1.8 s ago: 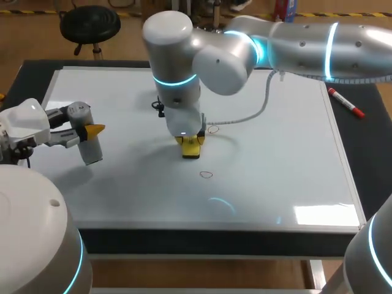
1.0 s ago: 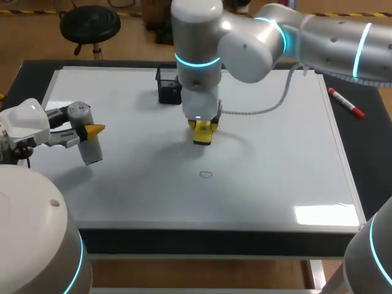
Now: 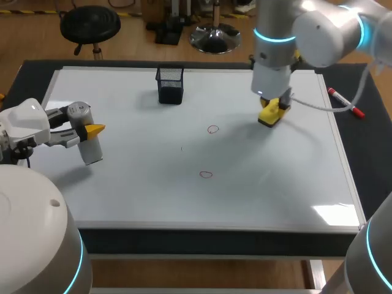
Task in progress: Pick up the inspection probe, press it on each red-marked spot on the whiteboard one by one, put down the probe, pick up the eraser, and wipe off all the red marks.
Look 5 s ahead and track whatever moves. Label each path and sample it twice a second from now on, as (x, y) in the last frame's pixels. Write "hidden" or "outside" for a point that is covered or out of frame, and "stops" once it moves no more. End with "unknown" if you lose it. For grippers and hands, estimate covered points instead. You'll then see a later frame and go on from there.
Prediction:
gray inspection probe: (86, 133) (86, 133) (86, 133) (86, 133) (101, 124) (135, 111) (171, 101) (199, 100) (210, 101) (212, 102) (213, 104)
yellow whiteboard eraser: (274, 114) (286, 114) (298, 114) (303, 114) stops
robot's left gripper: (91, 116) (91, 116) (91, 116) (91, 116) (106, 109) (143, 97) (180, 87) (212, 87) (222, 89) stops
robot's right gripper: (274, 111) (298, 112) (302, 112) stops

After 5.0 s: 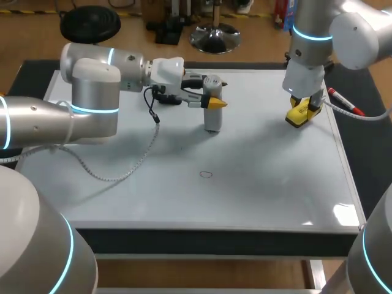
gray inspection probe: (213, 104) (213, 104) (212, 104) (213, 91) (214, 66) (215, 46) (214, 38) (213, 32) stops
yellow whiteboard eraser: (303, 114) (303, 114) (303, 114) (303, 114) (303, 114) (303, 114) (303, 114) (303, 114) (303, 114) (299, 114) (278, 118)
robot's left gripper: (222, 91) (222, 92) (221, 92) (223, 81) (225, 53) (227, 27) (225, 18) (223, 19) stops
robot's right gripper: (303, 112) (303, 112) (303, 112) (303, 112) (303, 112) (303, 112) (303, 112) (303, 112) (303, 112) (303, 112) (280, 113)

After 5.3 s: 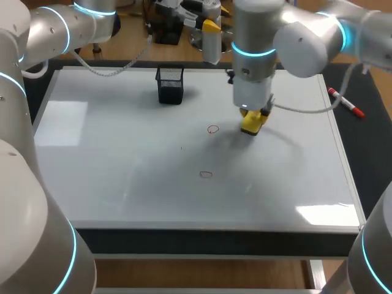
yellow whiteboard eraser: (254, 122) (223, 125) (208, 127) (213, 129) (218, 130) (230, 128) (246, 125) (273, 122) (292, 124) (298, 125) (299, 125)
robot's right gripper: (256, 118) (224, 121) (208, 124) (207, 127) (217, 127) (231, 128) (246, 121) (274, 118) (296, 122) (300, 123) (300, 123)

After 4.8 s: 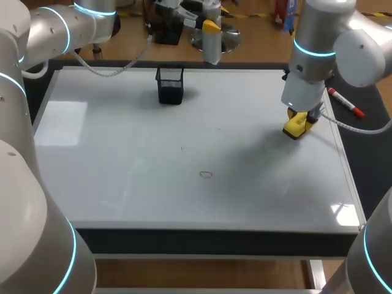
gray inspection probe: (211, 32) (212, 33) (214, 37) (207, 57) (199, 89) (200, 115) (203, 132) (205, 141) (208, 147) stops
robot's left gripper: (221, 18) (221, 19) (225, 22) (217, 46) (206, 82) (210, 107) (214, 124) (215, 132) (219, 137) (218, 139) (217, 139)

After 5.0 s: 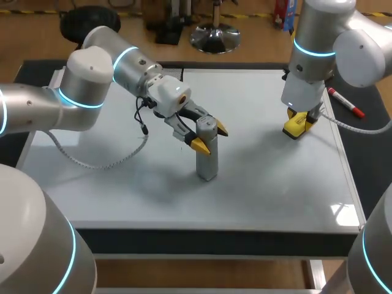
gray inspection probe: (207, 148) (207, 148) (195, 129) (171, 110) (154, 102) (136, 99) (121, 98) (114, 98) stops
yellow whiteboard eraser: (299, 125) (299, 125) (299, 125) (299, 125) (299, 125) (299, 125) (299, 125) (299, 125) (299, 125) (284, 135) (258, 159)
robot's left gripper: (217, 139) (217, 139) (205, 121) (179, 102) (160, 93) (141, 90) (127, 90) (118, 87) stops
robot's right gripper: (300, 123) (300, 123) (300, 123) (300, 123) (300, 123) (300, 123) (300, 123) (300, 123) (300, 123) (287, 131) (260, 154)

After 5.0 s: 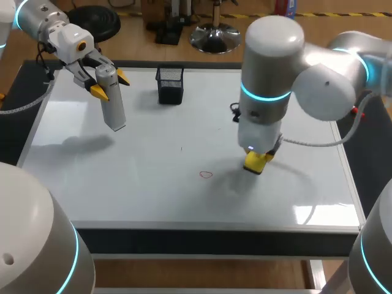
yellow whiteboard eraser: (258, 159) (233, 168) (213, 171) (206, 171) (207, 172) (211, 173) (225, 170) (231, 162) (236, 152) (234, 143) (230, 134)
robot's right gripper: (260, 154) (234, 164) (213, 168) (202, 168) (202, 171) (211, 170) (226, 167) (233, 156) (236, 147) (236, 146) (229, 133)

